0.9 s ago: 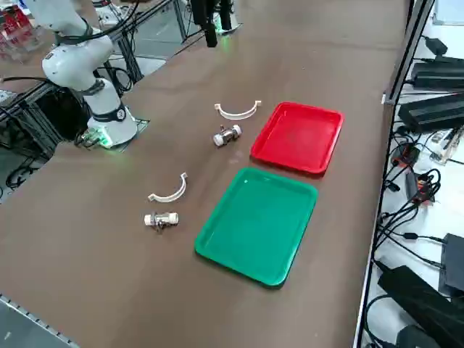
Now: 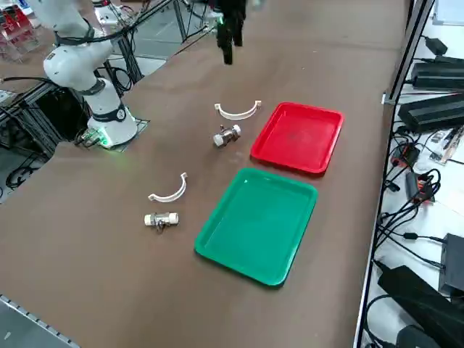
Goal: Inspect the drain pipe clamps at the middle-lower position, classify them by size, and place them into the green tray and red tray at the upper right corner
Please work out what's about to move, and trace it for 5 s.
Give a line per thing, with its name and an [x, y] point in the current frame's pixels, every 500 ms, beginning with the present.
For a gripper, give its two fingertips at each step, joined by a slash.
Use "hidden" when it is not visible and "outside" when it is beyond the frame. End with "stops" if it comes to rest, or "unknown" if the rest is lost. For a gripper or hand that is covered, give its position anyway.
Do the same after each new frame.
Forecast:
white curved pipe clamp: [238, 110] [238, 110] [238, 110] [239, 110] [247, 107] [273, 92] [290, 101] [298, 132] [300, 140] stops
gripper: [229, 64]/[239, 47] [242, 93]/[244, 78] [236, 115]/[237, 102] [234, 123]/[235, 116] [240, 118]/[240, 117] [262, 95]/[262, 94] [290, 119]/[291, 118] [294, 148]/[296, 144] [285, 143]/[294, 125] [244, 157]/[247, 137] [207, 174]/[204, 152]

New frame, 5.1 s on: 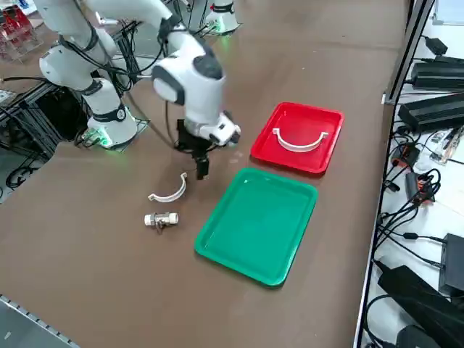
white curved pipe clamp: [168, 188] [168, 188] [168, 188] [182, 187] [210, 186] [237, 185] [252, 194] [262, 207] [272, 219] stops
gripper: [200, 178]/[196, 157] [184, 196]/[176, 177] [176, 204]/[168, 190] [173, 199]/[172, 198] [184, 195]/[184, 194] [236, 188]/[236, 187] [263, 220]/[263, 218] [263, 225]/[265, 208] [262, 202]/[269, 174] [258, 105]/[268, 81] [242, 52]/[253, 34]

